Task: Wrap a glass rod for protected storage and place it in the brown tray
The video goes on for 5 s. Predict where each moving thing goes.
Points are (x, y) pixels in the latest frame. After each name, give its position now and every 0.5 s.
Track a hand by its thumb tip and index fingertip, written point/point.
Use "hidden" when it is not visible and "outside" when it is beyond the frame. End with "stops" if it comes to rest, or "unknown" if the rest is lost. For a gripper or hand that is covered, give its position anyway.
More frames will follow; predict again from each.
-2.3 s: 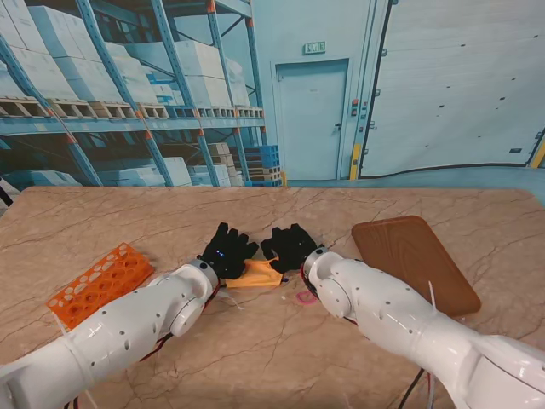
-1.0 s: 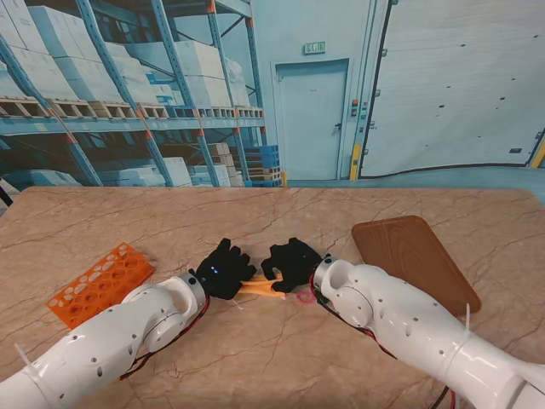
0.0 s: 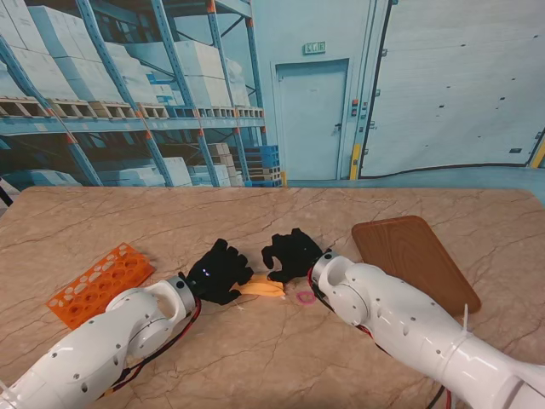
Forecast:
orange cloth: (255, 285) (255, 285) (255, 285) (254, 284) (254, 282) (254, 279) (253, 278) (253, 278) (253, 277) (252, 275) (253, 272)
left hand: (238, 293)/(250, 273) (244, 285)/(252, 266) (250, 289)/(254, 268) (248, 287)/(255, 268) (246, 284)/(255, 266) (244, 280)/(255, 264) (244, 279)/(252, 262) (247, 285)/(250, 258) (252, 287)/(253, 254) (259, 284)/(260, 251) (261, 280)/(259, 251)
right hand: (270, 276)/(269, 264) (270, 286)/(267, 265) (272, 295)/(266, 268) (271, 293)/(265, 268) (270, 291)/(263, 267) (269, 288)/(262, 267) (268, 279)/(259, 266) (271, 277)/(262, 264) (270, 275)/(262, 262) (267, 274)/(259, 260) (266, 271)/(258, 257)

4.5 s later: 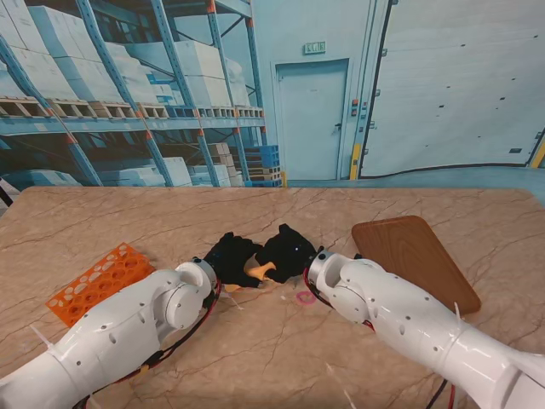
orange cloth: (252, 275) (253, 272) (255, 269) (257, 266) (259, 264) (261, 262) (264, 261) (266, 260) (267, 258) (270, 255) (273, 257)
left hand: (259, 284)/(261, 251) (261, 279)/(259, 251) (264, 273)/(263, 251) (267, 271)/(267, 250) (267, 271)/(269, 249) (267, 271)/(272, 248) (278, 272)/(276, 247) (286, 268)/(279, 248) (288, 257)/(282, 247) (288, 254)/(278, 243) (289, 258)/(281, 247)
right hand: (267, 273)/(259, 260) (266, 271)/(258, 257) (266, 268)/(259, 255) (267, 267)/(260, 253) (268, 266)/(262, 252) (269, 264)/(264, 251) (279, 263)/(270, 247) (285, 262)/(276, 245) (288, 262)/(280, 244) (310, 261)/(302, 240) (319, 257)/(314, 239)

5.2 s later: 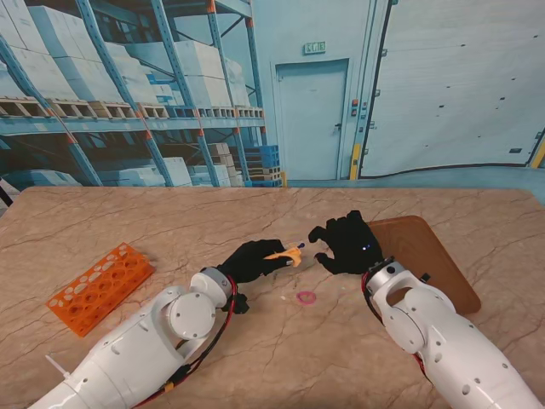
orange cloth: (274, 259) (273, 262) (272, 265) (271, 264) (266, 260) (256, 253) stops
glass rod with blue tip: (275, 256) (274, 260) (272, 263) (272, 263) (268, 257) (257, 248) stops
left hand: (290, 262)/(284, 251) (289, 265)/(284, 253) (288, 269)/(284, 256) (289, 269)/(286, 256) (284, 263)/(280, 251) (272, 253)/(267, 242) stops
right hand: (317, 256)/(312, 239) (305, 258)/(302, 252) (298, 262)/(295, 254) (300, 266)/(296, 255) (310, 275)/(301, 250) (308, 290)/(296, 262) (305, 292)/(291, 264) (304, 296)/(287, 268) (305, 299)/(284, 273) (305, 303)/(283, 279) (303, 302)/(286, 284)

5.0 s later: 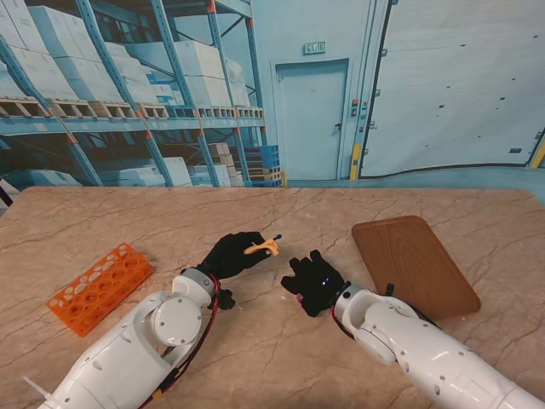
orange cloth: (254, 252) (254, 252) (259, 255) (263, 259) (267, 262) (269, 264) (270, 265) (270, 266) (270, 267) (269, 265) (268, 263)
glass rod with blue tip: (254, 248) (254, 248) (259, 251) (264, 256) (267, 259) stops
pink elastic band: (307, 297) (312, 301) (313, 285) (302, 266) (296, 255) (295, 255) (294, 255) (295, 256) (295, 258) (293, 260) (290, 262)
left hand: (270, 253)/(263, 242) (270, 253)/(263, 242) (275, 257)/(268, 245) (280, 262)/(273, 250) (284, 266)/(276, 253) (287, 268)/(278, 255) (289, 270)/(280, 257) (289, 270)/(280, 258) (289, 271)/(280, 258) (288, 269)/(279, 257) (287, 267)/(278, 255)
right hand: (303, 302)/(286, 284) (307, 302)/(296, 285) (310, 281)/(302, 264) (301, 262)/(296, 248) (295, 252)/(293, 239) (293, 252)/(292, 237) (292, 253)/(293, 236) (294, 254)/(296, 239) (295, 256)/(297, 243) (293, 258)/(294, 251) (295, 262)/(292, 256)

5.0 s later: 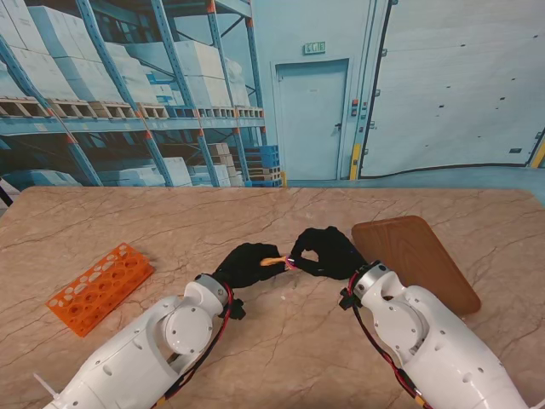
left hand: (287, 267)/(278, 255) (287, 268)/(278, 255) (287, 276)/(281, 258) (293, 281)/(279, 259) (294, 270)/(282, 257) (289, 265)/(281, 255) stops
right hand: (295, 262)/(292, 256) (292, 268)/(291, 255) (292, 272)/(288, 256) (290, 271)/(285, 256) (290, 273)/(284, 256) (298, 271)/(292, 253) (307, 266)/(301, 250) (298, 261)/(292, 250) (296, 260)/(290, 250) (297, 260)/(296, 253) (300, 262)/(299, 254)

